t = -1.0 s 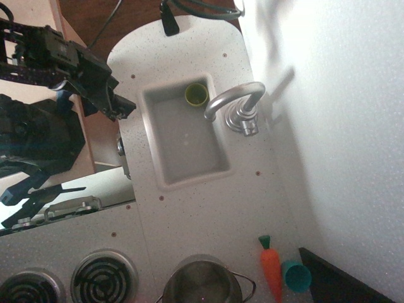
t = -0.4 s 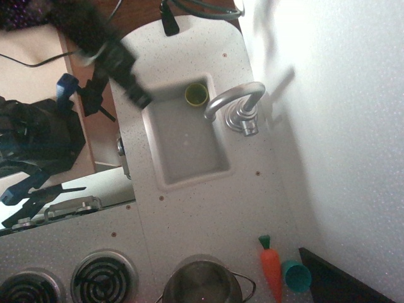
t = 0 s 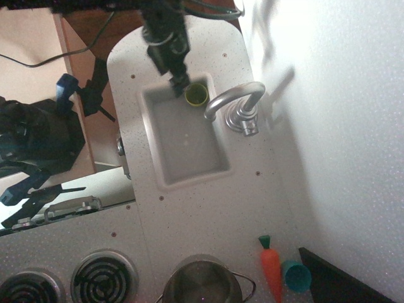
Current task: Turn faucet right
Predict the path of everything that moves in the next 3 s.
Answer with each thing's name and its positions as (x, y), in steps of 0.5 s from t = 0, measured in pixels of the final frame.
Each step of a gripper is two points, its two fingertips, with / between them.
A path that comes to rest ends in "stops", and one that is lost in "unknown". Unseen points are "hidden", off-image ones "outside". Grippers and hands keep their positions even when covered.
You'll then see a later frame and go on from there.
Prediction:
silver curved faucet: (239, 107) (239, 107) (239, 107) (244, 112) (250, 117) stops
black robot gripper: (177, 96)/(183, 93) (187, 118)/(194, 115) (186, 114)/(193, 109) (217, 124)/(224, 120) (244, 137)/(252, 134) (238, 148)/(245, 145) (215, 161)/(221, 158)

